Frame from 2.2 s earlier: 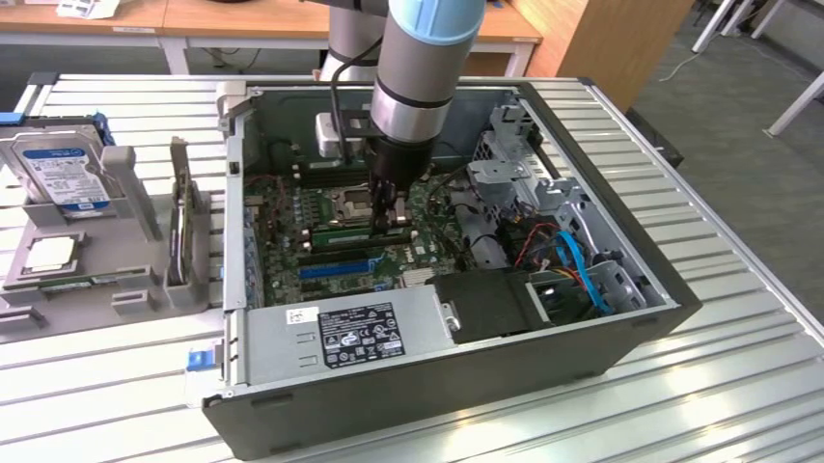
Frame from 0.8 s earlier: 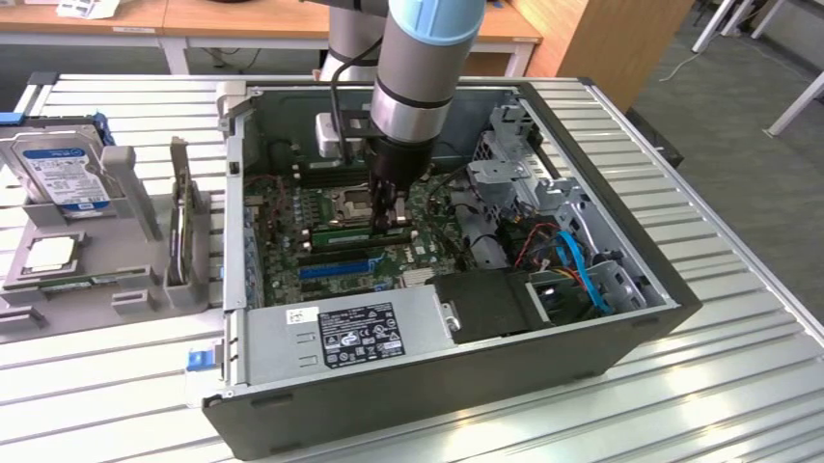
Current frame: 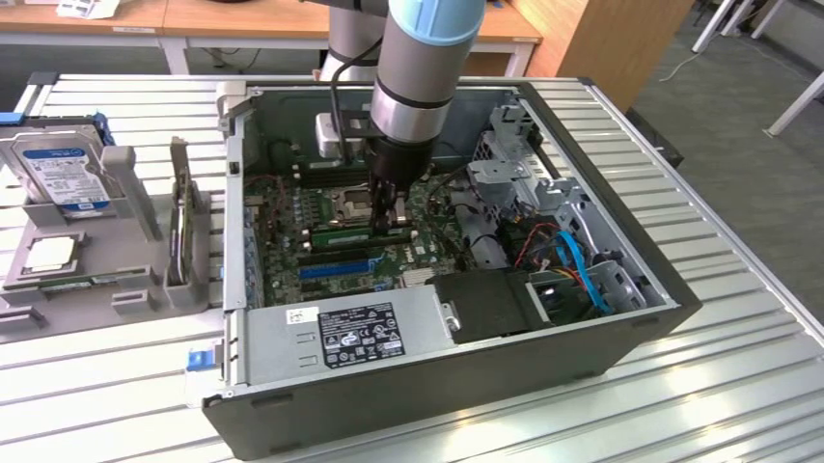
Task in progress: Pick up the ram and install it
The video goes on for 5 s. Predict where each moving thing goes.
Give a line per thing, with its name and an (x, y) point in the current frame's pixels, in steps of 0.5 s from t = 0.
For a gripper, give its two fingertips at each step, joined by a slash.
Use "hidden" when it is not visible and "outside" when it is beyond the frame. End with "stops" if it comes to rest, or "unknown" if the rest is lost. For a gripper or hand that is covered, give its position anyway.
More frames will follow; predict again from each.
black robot gripper: (380, 235)/(379, 225) (380, 234)/(379, 223) (381, 232)/(379, 222) (381, 230)/(380, 220) (381, 225)/(380, 215) (382, 219)/(380, 208) (382, 212)/(381, 202) (383, 206)/(382, 196) (384, 200)/(383, 190) (385, 194)/(384, 184) (386, 188)/(385, 177)

